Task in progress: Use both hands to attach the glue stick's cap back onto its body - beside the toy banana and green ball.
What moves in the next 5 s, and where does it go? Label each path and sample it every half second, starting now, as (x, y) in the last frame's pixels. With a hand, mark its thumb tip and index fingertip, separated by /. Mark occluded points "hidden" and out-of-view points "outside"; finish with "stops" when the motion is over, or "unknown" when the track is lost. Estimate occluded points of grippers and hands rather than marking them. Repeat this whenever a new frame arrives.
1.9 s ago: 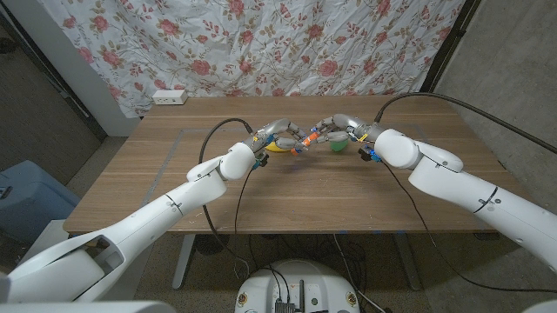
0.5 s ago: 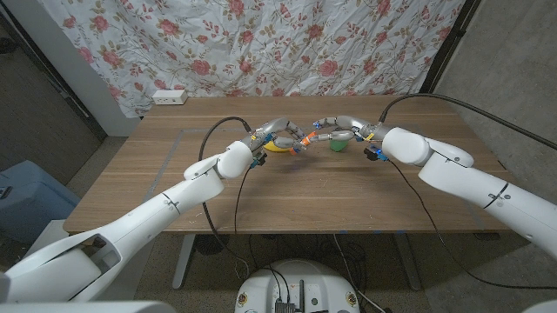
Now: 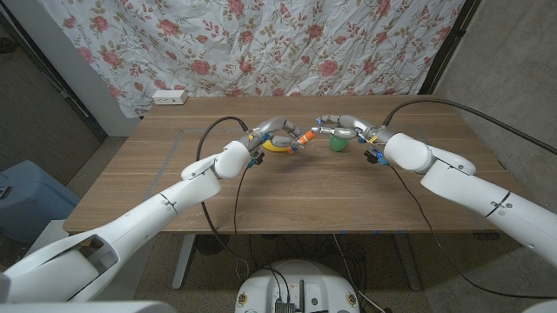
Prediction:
right robot hand: (312, 130)/(317, 120) (315, 126)/(320, 118) (318, 124)/(322, 117) (315, 127)/(319, 121) (313, 130)/(316, 124) (309, 132)/(312, 127) (307, 133)/(309, 128) stops

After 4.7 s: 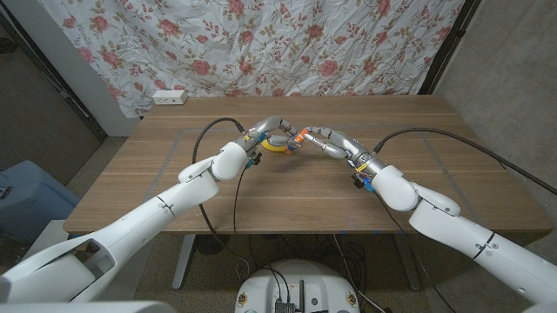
glue stick body: (293, 145) (293, 145) (292, 144) (291, 143) (289, 143) (284, 143) (277, 145) (272, 146) (268, 148) (266, 152) (264, 155)
orange glue stick cap: (302, 135) (302, 134) (301, 134) (300, 134) (298, 135) (295, 135) (289, 137) (285, 141) (281, 144) (278, 150) (277, 154)
left robot hand: (295, 143)/(298, 135) (294, 143)/(297, 134) (294, 143)/(296, 134) (293, 142)/(295, 134) (291, 142)/(294, 134) (287, 142)/(289, 133) (281, 144)/(284, 135) (275, 147)/(279, 138) (272, 150)/(275, 141) (270, 155)/(272, 146) (268, 159)/(271, 150)
right robot hand: (305, 136)/(305, 129) (306, 133)/(306, 128) (307, 130)/(307, 127) (310, 126)/(311, 124) (316, 119)/(319, 117) (324, 115)/(328, 115) (335, 114)/(339, 114) (345, 112)/(347, 113) (355, 110)/(352, 114) (362, 111)/(358, 117) (366, 113)/(361, 119)

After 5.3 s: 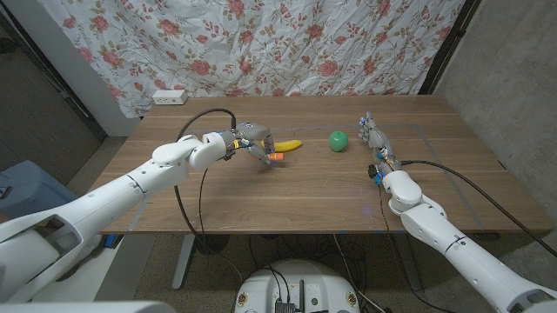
orange glue stick cap: (276, 156) (274, 160) (271, 164) stops
left robot hand: (267, 161)/(271, 153) (265, 164)/(268, 156) (262, 168)/(265, 159) (259, 169)/(262, 159) (259, 170)/(262, 159) (258, 171)/(263, 158) (258, 172)/(263, 157) (259, 173)/(262, 153) (261, 166)/(262, 147) (263, 157)/(263, 141) (263, 146)/(260, 133)

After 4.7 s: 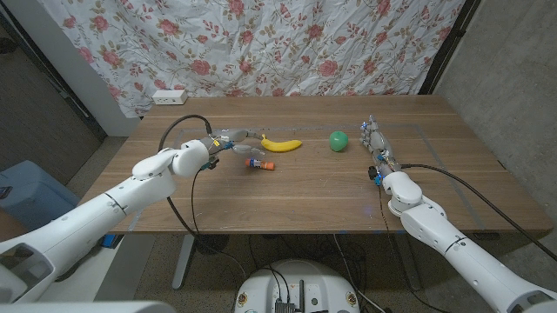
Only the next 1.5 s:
left robot hand: (265, 154)/(263, 138) (262, 140)/(258, 130) (259, 127)/(253, 122) (255, 127)/(251, 124)
right robot hand: (372, 116)/(364, 125) (370, 113)/(362, 123) (369, 111)/(360, 120) (360, 99)/(352, 106)

